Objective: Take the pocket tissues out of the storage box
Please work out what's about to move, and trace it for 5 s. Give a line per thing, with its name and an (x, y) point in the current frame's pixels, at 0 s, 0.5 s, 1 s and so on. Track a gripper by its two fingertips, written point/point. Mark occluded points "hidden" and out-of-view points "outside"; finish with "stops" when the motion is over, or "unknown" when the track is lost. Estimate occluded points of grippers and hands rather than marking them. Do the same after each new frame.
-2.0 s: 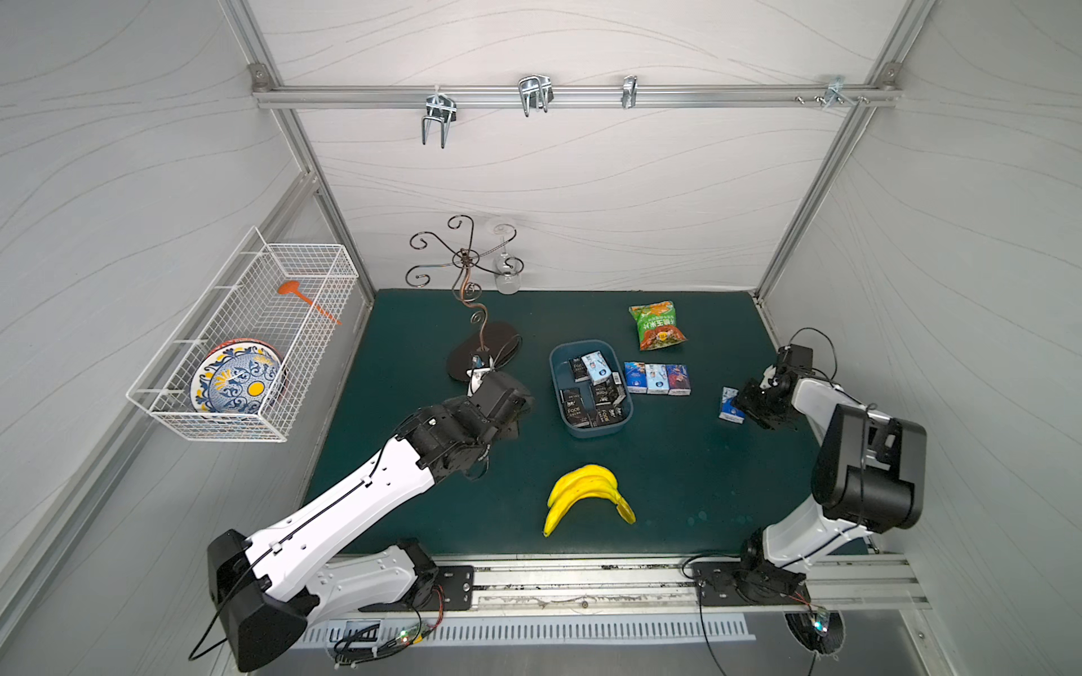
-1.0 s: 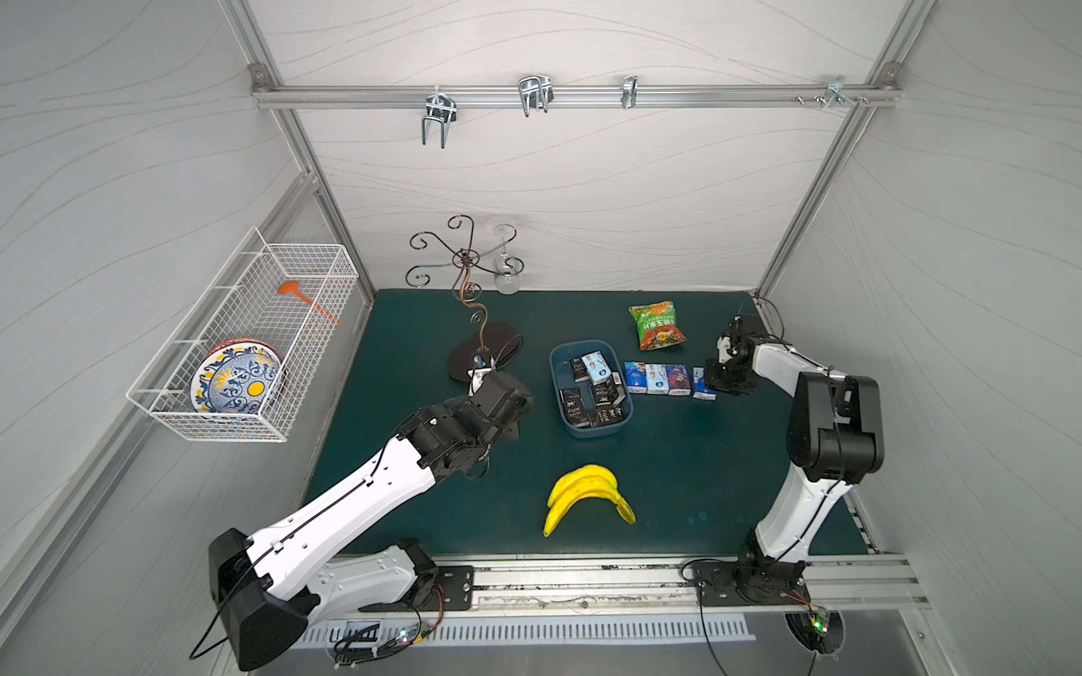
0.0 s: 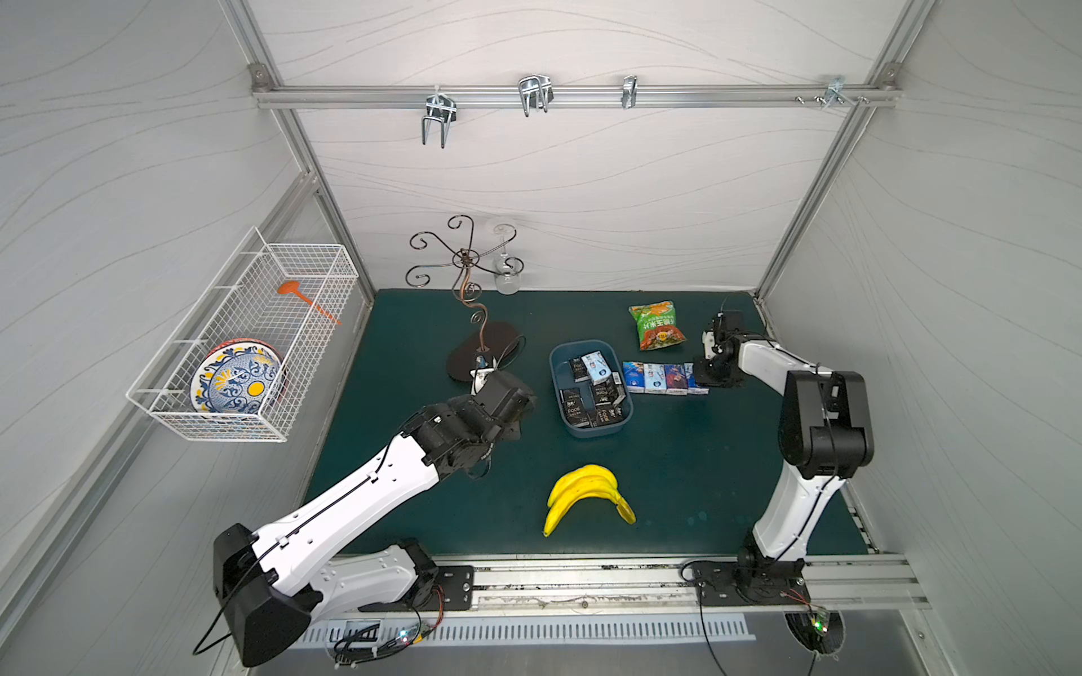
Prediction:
right gripper: (700, 377)/(700, 368) (702, 370)/(702, 358) (697, 360)/(697, 345) (703, 384)/(703, 375) (701, 380)/(702, 371) (699, 376)/(701, 367) (675, 366)/(676, 356) (612, 365)/(608, 349) (594, 373)/(587, 355) stops

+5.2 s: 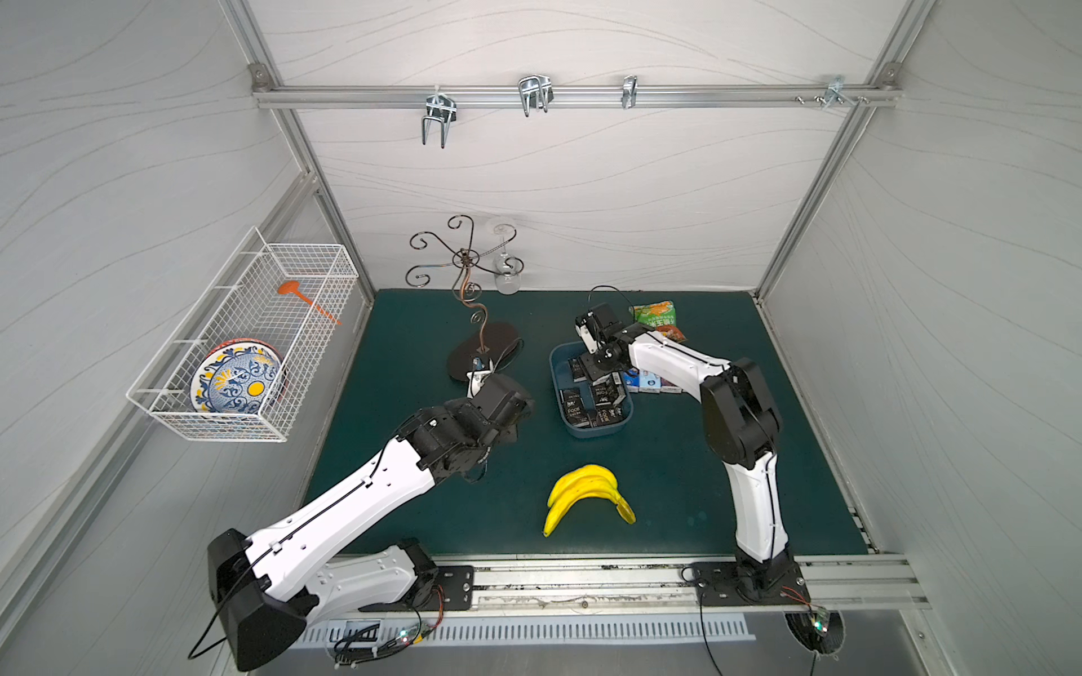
pale blue tissue pack: (597, 367) (596, 367) (596, 360) (619, 357) (730, 384) (723, 391) (721, 391) (720, 389) (718, 385) (714, 381) (712, 378)
right gripper: (595, 377)/(588, 358) (594, 377)/(587, 359) (596, 370)/(590, 353) (620, 366)/(616, 347) (725, 385)/(727, 368) (719, 390)/(722, 374) (717, 385)/(719, 371) (728, 385)/(729, 374) (724, 384)/(725, 373) (717, 381)/(717, 370) (713, 377)/(713, 368)

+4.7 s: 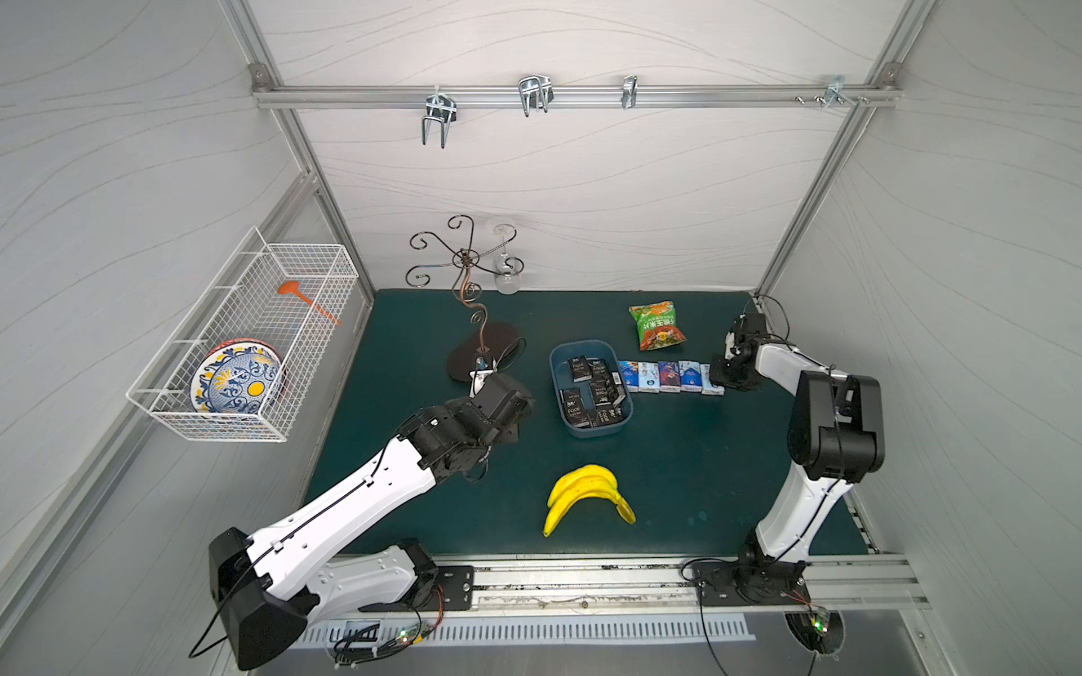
black tissue pack: (604, 392) (604, 392) (604, 392) (604, 392) hidden hidden hidden (570, 392) (614, 407) (629, 407) (628, 402)
right gripper: (713, 379)/(713, 368) (712, 376)/(712, 367) (702, 367)/(702, 357) (630, 386)/(625, 368) (582, 410)/(575, 390) (575, 416)/(568, 397) (568, 411)/(563, 392) (570, 402)/(565, 382) (618, 414)/(617, 396) (634, 413)/(635, 397) (636, 408)/(636, 392)

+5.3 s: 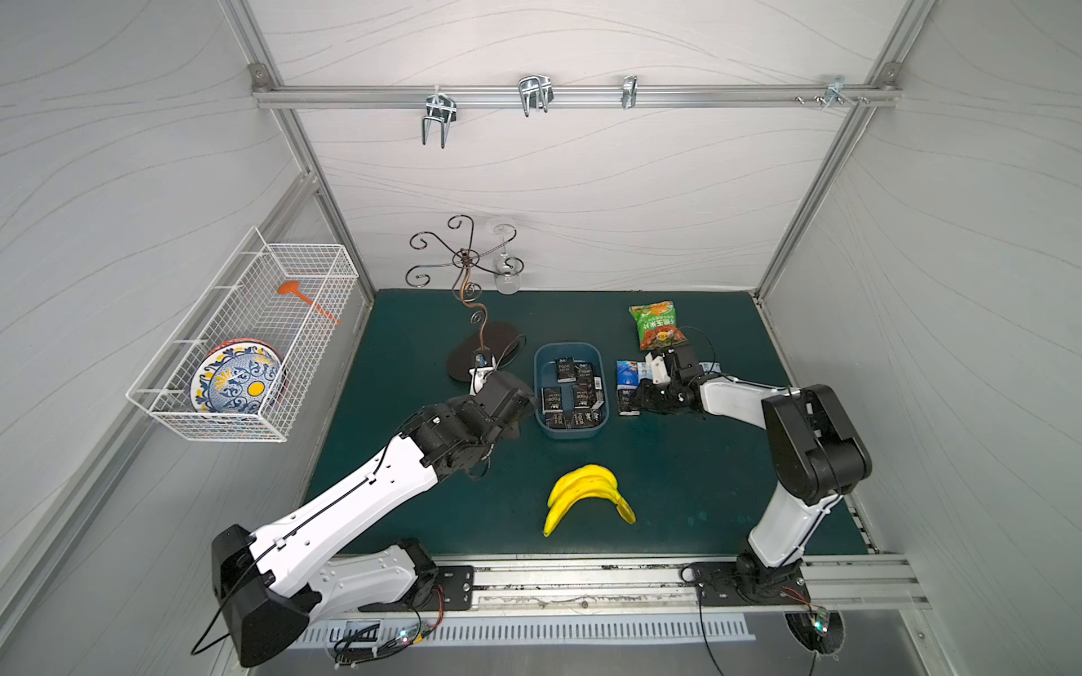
black tissue pack: (551, 399) (551, 399) (551, 399) (552, 398) (553, 397) (551, 395) (555, 399) (555, 399) (555, 394) (559, 383) (606, 379)
right gripper: (639, 407)/(639, 390) (638, 404)/(638, 388) (627, 400)/(626, 383) (596, 401)/(593, 383) (555, 406)/(551, 387) (553, 402)/(549, 385) (580, 384)/(576, 365) (563, 402)/(560, 384) (555, 402)/(551, 384) (561, 392)/(558, 373) (609, 388)/(608, 369)

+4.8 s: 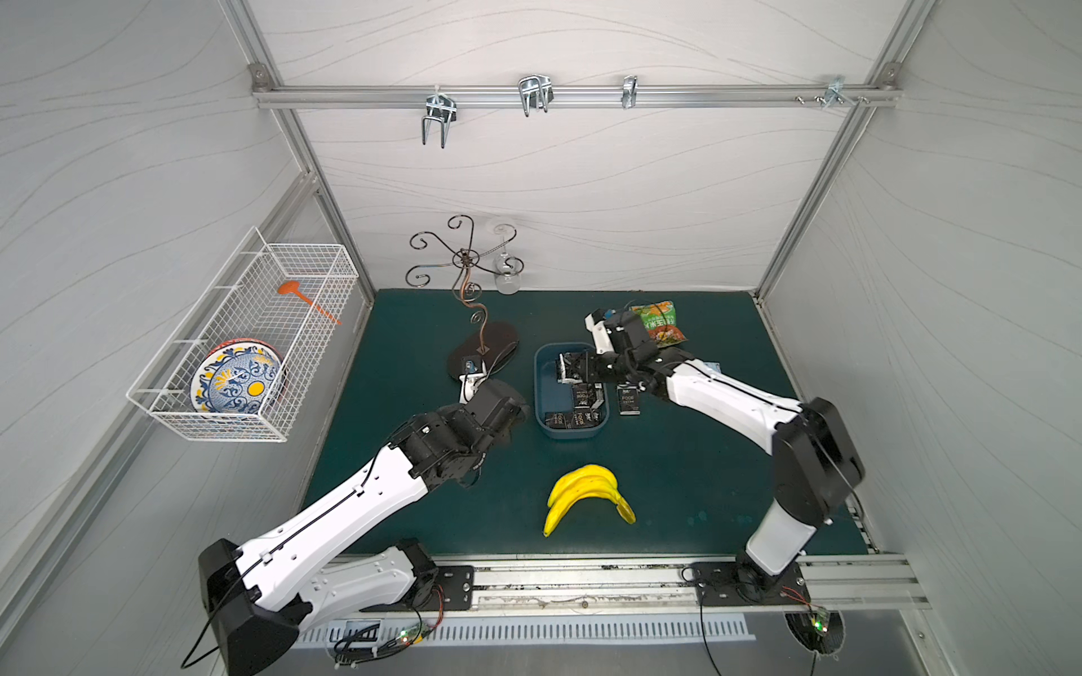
black tissue pack: (570, 367) (659, 397) (653, 402) stops
black tissue pack: (565, 370) (565, 370) (565, 370) (565, 370) (565, 370) (565, 370) (565, 370) (563, 368) (560, 367) (569, 364) (612, 362)
right gripper: (573, 377)/(571, 357) (663, 406)/(663, 387) (657, 407)/(657, 391) (653, 406)/(653, 391) (651, 399)/(651, 384) (650, 389)/(648, 372) (573, 368)/(570, 350) (561, 377)/(556, 358) (560, 375)/(555, 357) (569, 374)/(564, 355) (614, 371)/(609, 353)

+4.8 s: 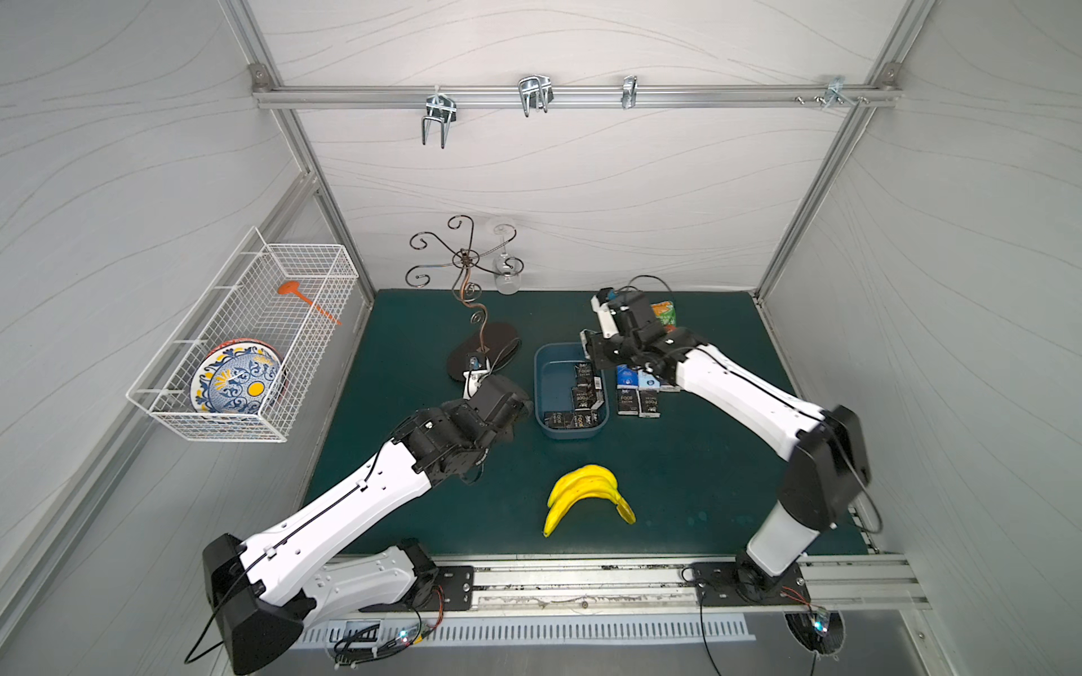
black tissue pack: (593, 346) (639, 385) (677, 414) (678, 412) (677, 414) (672, 409) stops
right gripper: (597, 357)/(592, 338) (639, 392)/(634, 375) (671, 419)/(666, 402) (672, 405)/(670, 388) (677, 414)/(675, 399) (675, 412)/(673, 397) (668, 402)/(666, 388) (656, 389)/(654, 374) (617, 370)/(615, 355) (594, 396)/(588, 380) (582, 406)/(573, 390)

